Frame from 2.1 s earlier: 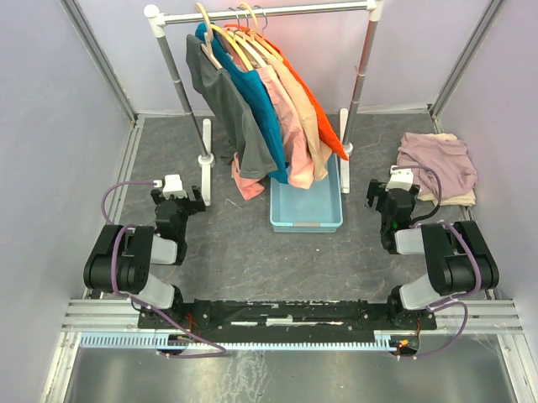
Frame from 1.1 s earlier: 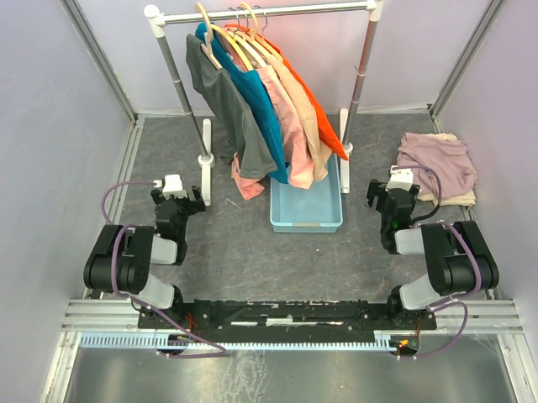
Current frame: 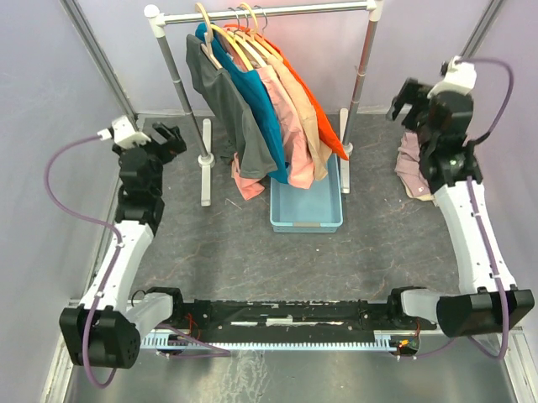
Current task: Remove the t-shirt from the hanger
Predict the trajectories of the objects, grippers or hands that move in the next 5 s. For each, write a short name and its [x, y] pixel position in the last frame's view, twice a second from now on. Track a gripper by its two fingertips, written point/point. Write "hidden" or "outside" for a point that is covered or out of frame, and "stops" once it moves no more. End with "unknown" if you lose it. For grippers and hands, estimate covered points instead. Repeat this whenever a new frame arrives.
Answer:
orange t-shirt: [304, 99] [304, 99] [304, 99] [299, 100] [295, 100] [293, 101] [293, 100] [291, 99] [296, 98] [302, 98] [308, 100]
orange wavy hanger: [267, 44] [267, 44] [267, 44] [267, 44] [267, 45] [268, 45] [269, 45] [274, 45] [282, 43] [292, 42] [299, 43]
beige t-shirt: [298, 114] [298, 114] [297, 114] [292, 116] [288, 117] [285, 118] [284, 117] [282, 116] [281, 116] [275, 119] [269, 120]
robot's left gripper: [148, 139]/[175, 125] [137, 107]/[166, 92] [147, 117]/[173, 102] [152, 115]/[178, 101] [153, 112]/[179, 99] [154, 112]/[180, 99] [155, 114]/[181, 101] [154, 99]/[181, 85] [162, 91]/[187, 78] [172, 80]/[198, 70] [186, 68]/[211, 60]
robot's right gripper: [397, 97]/[432, 107] [385, 47]/[419, 56] [331, 66]/[357, 69] [296, 78]/[318, 78] [284, 74]/[305, 73] [274, 75]/[292, 73] [275, 72]/[286, 70] [278, 70]/[283, 69] [283, 64]/[288, 63] [297, 59]/[303, 58] [307, 59]/[312, 58]

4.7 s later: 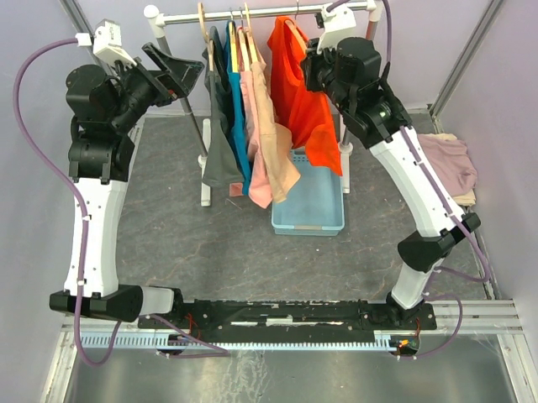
orange t-shirt: [306, 99] [309, 101] [321, 112] [333, 129] [346, 137] [352, 123] [353, 104] [356, 109] [353, 135] [349, 148] [349, 149]
orange wavy hanger: [298, 43] [301, 44] [314, 52] [328, 68] [342, 74] [349, 57] [360, 32] [360, 41] [346, 74] [337, 88] [336, 88]
light blue basket: [308, 193] [309, 196] [310, 204] [314, 218] [321, 236] [326, 245] stops
beige t-shirt: [270, 120] [267, 121] [261, 122] [251, 122] [246, 120] [250, 117] [252, 113] stops
robot's left gripper: [178, 73]/[203, 64] [199, 63]/[224, 57] [202, 64]/[228, 58] [203, 63]/[229, 57] [213, 62]/[238, 58] [225, 65]/[251, 63] [236, 67]/[263, 64] [239, 68]/[266, 64] [248, 61]/[276, 58] [285, 72]/[315, 78] [287, 73]/[317, 79]
robot's right gripper: [304, 60]/[309, 59] [308, 61]/[313, 60] [325, 67]/[331, 66] [343, 96]/[348, 95] [361, 107]/[367, 105] [368, 85]/[374, 83] [371, 51]/[377, 49] [387, 65]/[394, 63] [366, 102]/[372, 100] [358, 108]/[364, 106] [357, 108]/[363, 106]

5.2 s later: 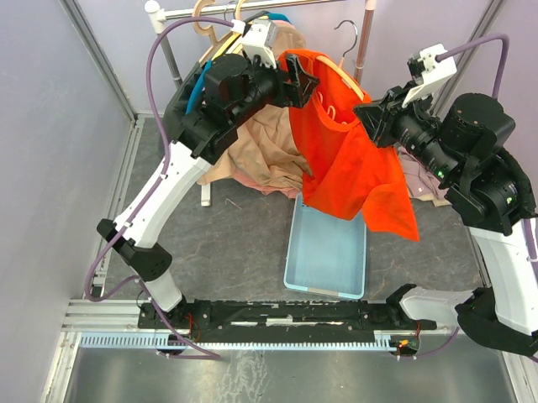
orange t-shirt: [349, 149] [349, 149] [350, 150] [351, 152] [350, 154] [348, 157] [346, 160] [345, 163] [347, 164] [345, 160] [341, 157]
orange wavy hanger: [335, 88] [336, 88] [338, 90] [339, 92] [339, 94] [336, 97] [333, 100] [330, 103] [332, 105] [328, 103] [325, 101]
robot's left gripper: [290, 75]/[318, 80] [301, 67]/[303, 67] [333, 83]/[333, 83] [317, 83]/[341, 99] [310, 57]/[337, 76] [322, 59]/[346, 75] [326, 61]/[345, 73] [332, 72]/[341, 77] [336, 76]/[337, 76] [329, 72]/[329, 72] [325, 69]/[326, 69]
robot's right gripper: [356, 109]/[362, 106] [356, 109]/[362, 107] [356, 108]/[362, 106] [355, 108]/[361, 106] [356, 112]/[362, 110] [354, 113]/[359, 111] [350, 115]/[355, 112] [344, 118]/[349, 116] [348, 121]/[353, 119] [349, 128]/[373, 120] [384, 163]/[409, 157]

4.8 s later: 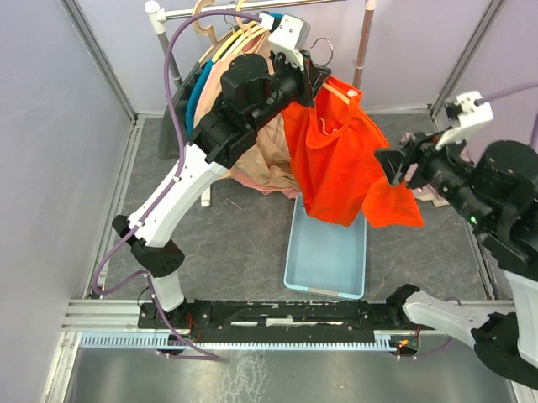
orange t-shirt: [342, 158] [340, 154] [340, 153] [341, 153] [340, 151] [338, 150] [337, 149] [336, 147] [338, 141] [340, 134] [343, 140]
orange wavy hanger: [326, 102] [323, 98] [321, 97] [320, 95] [316, 92] [315, 92] [315, 89] [315, 88] [317, 85] [319, 81] [322, 89]
robot's left gripper: [327, 70]/[327, 70] [323, 65]/[323, 65] [319, 61]/[319, 61] [313, 57]/[313, 57] [306, 53]/[307, 53] [304, 51]/[304, 51] [300, 48]/[300, 48] [298, 46]/[298, 47] [295, 45]/[295, 45] [299, 39]/[299, 39] [308, 48]/[308, 48]
robot's right gripper: [375, 152]/[400, 145] [380, 181]/[404, 176] [399, 186]/[401, 186] [410, 192]/[410, 192] [414, 202]/[414, 202] [406, 203]/[406, 203] [409, 203]/[409, 203] [405, 208]/[405, 208] [407, 213]/[407, 213] [397, 199]/[408, 201] [404, 164]/[428, 163]

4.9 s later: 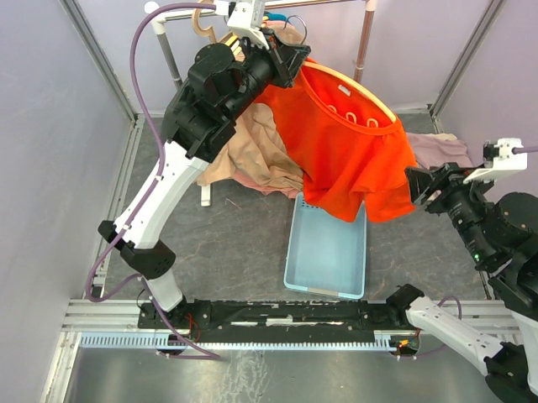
orange t-shirt: [343, 140] [346, 142] [347, 145] [347, 147] [335, 143] [320, 137] [312, 142] [312, 156] [311, 166] [311, 171] [311, 171]
orange wavy hanger: [322, 89] [323, 90] [326, 94] [328, 97] [328, 93] [329, 87] [328, 94] [325, 123] [325, 144] [326, 153] [327, 154]
robot's left gripper: [307, 48]/[307, 48] [309, 49]/[309, 49] [311, 51]/[312, 51] [313, 57]/[313, 57] [308, 49]/[308, 49] [308, 42]/[308, 42] [308, 48]/[309, 48] [322, 81]/[322, 81] [330, 103]/[330, 104] [330, 107]/[330, 107] [332, 108]/[332, 108]
robot's right gripper: [406, 168]/[429, 168] [402, 151]/[405, 150] [414, 156]/[414, 156] [413, 162]/[413, 162] [417, 173]/[417, 173] [399, 172]/[407, 173] [431, 159]/[452, 162] [399, 121]/[429, 117] [343, 133]/[368, 126] [334, 141]/[357, 134] [334, 145]/[351, 140]

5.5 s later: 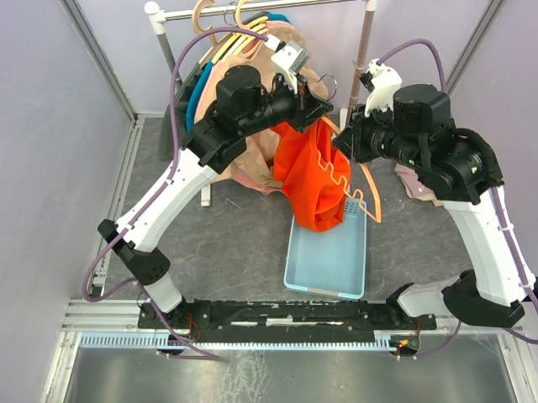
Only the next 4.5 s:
orange t-shirt: [312, 172] [314, 172] [319, 166] [319, 165] [319, 163] [323, 153] [322, 148] [339, 128] [318, 130] [324, 157]
orange wavy hanger: [328, 155] [334, 155] [343, 151] [346, 149] [347, 148] [369, 142] [406, 145] [433, 130] [424, 139] [424, 139]
robot's left gripper: [332, 107]/[332, 107] [314, 92]/[332, 104] [303, 116]/[320, 129] [314, 115]/[331, 127] [327, 113]/[327, 113] [317, 86]/[317, 86] [316, 82]/[316, 82] [331, 50]/[331, 50] [328, 19]/[328, 19] [350, 57]/[350, 57]
robot's right gripper: [336, 143]/[340, 142] [342, 142]/[346, 141] [349, 138]/[354, 137] [350, 136]/[355, 135] [351, 134]/[356, 133] [379, 131]/[384, 130] [425, 143]/[431, 142] [442, 120]/[448, 121] [434, 126]/[439, 127] [435, 127]/[441, 128]

